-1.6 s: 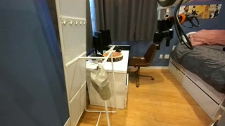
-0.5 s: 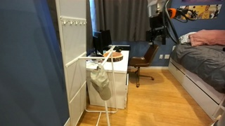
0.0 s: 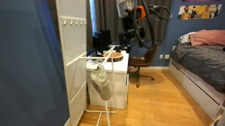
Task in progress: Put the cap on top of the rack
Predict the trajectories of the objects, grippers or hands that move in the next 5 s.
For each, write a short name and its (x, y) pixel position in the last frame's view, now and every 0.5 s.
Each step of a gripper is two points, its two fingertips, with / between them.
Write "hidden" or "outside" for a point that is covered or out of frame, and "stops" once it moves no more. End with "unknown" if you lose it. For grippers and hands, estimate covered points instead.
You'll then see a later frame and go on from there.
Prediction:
beige baseball cap: (101, 83) (101, 83) (101, 83) (101, 83) (101, 83) (101, 83) (101, 83) (101, 83) (100, 82) (100, 80) (99, 76)
gripper: (141, 47)/(129, 52) (134, 54)/(123, 60) (130, 56)/(121, 61) (123, 65)/(118, 68) (121, 67)/(117, 70) (112, 67)/(109, 71) (108, 71)/(106, 74) (107, 74)/(107, 77) (104, 76)/(104, 78) (104, 76)/(104, 77) (100, 68)/(100, 68)

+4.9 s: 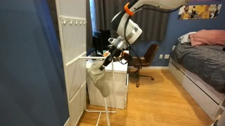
beige baseball cap: (99, 78) (98, 64) (96, 50) (96, 45) (96, 43) (96, 37) (92, 33) (91, 34) (93, 39) (96, 44) (101, 50)
gripper: (101, 70)/(101, 70) (96, 56)/(96, 56) (99, 35)/(99, 35) (99, 35)/(99, 35) (100, 33)/(100, 33) (98, 28)/(98, 28) (91, 19)/(91, 19) (89, 24)/(89, 24) (89, 32)/(89, 33) (93, 38)/(93, 38) (100, 46)/(99, 46)

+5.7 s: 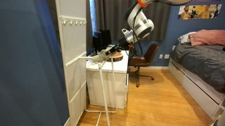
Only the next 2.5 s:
beige baseball cap: (103, 56) (104, 56) (104, 56) (105, 56) (106, 57) (108, 57)
gripper: (106, 55)/(106, 55) (108, 56)/(108, 56) (108, 55)/(107, 56) (114, 58)/(112, 58) (121, 59)/(118, 58) (131, 40)/(128, 40)

